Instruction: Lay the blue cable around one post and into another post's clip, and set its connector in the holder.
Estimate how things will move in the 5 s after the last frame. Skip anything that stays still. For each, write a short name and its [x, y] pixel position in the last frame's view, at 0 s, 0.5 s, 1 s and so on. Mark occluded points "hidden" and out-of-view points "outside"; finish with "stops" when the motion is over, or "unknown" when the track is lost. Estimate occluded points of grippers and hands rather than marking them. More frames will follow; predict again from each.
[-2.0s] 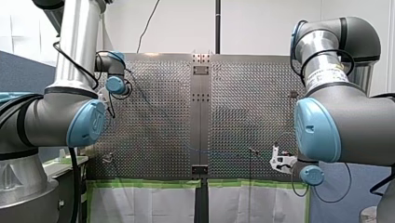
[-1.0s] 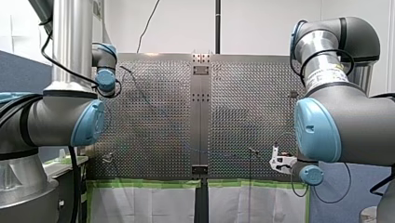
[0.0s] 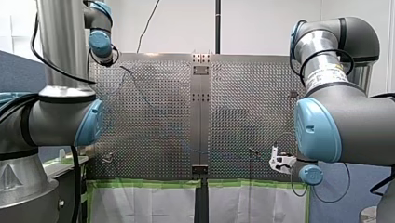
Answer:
robot's left gripper: [107, 62] [111, 50] [114, 58] [114, 63] [114, 57] [115, 57] [120, 58] [132, 60] [146, 74] [157, 98] [165, 107]

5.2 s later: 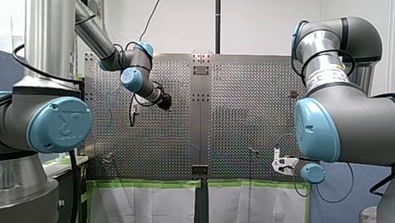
robot's left gripper: [170, 105] [185, 100] [198, 102] [211, 107] [224, 114] [224, 130] [222, 145] [218, 160] [212, 178] [210, 184] [216, 171]

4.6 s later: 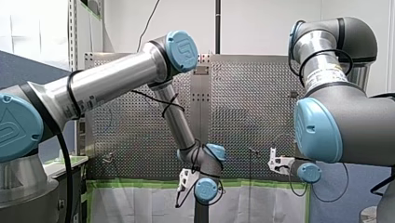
robot's left gripper: [211, 181] [217, 169] [217, 165] [217, 161] [214, 159] [215, 159] [220, 159] [221, 159] [223, 158] [226, 158] [229, 158]

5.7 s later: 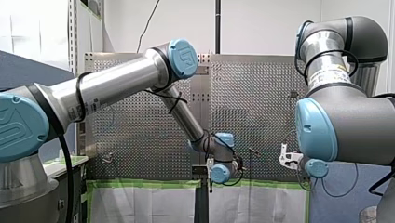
robot's left gripper: [240, 161] [246, 157] [248, 154] [248, 157] [246, 156] [241, 154] [242, 156] [238, 153] [238, 154] [240, 154] [239, 160]
robot's right gripper: [297, 158] [302, 155] [305, 154] [305, 153] [304, 152] [304, 152] [304, 152] [305, 151] [304, 151] [301, 153] [300, 155]

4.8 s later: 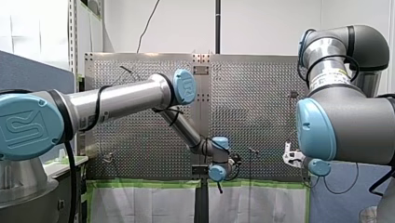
robot's left gripper: [239, 159] [238, 159] [236, 159] [238, 157] [238, 154] [236, 157] [237, 148] [236, 158] [233, 157] [235, 162] [241, 153]
robot's right gripper: [299, 156] [300, 154] [300, 151] [301, 149] [303, 148] [303, 148] stops

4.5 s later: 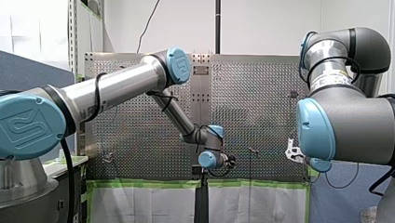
robot's left gripper: [235, 162] [241, 153] [247, 154] [248, 154] [245, 156] [244, 156] [244, 156] [243, 156] [227, 143] [215, 130] [210, 118]

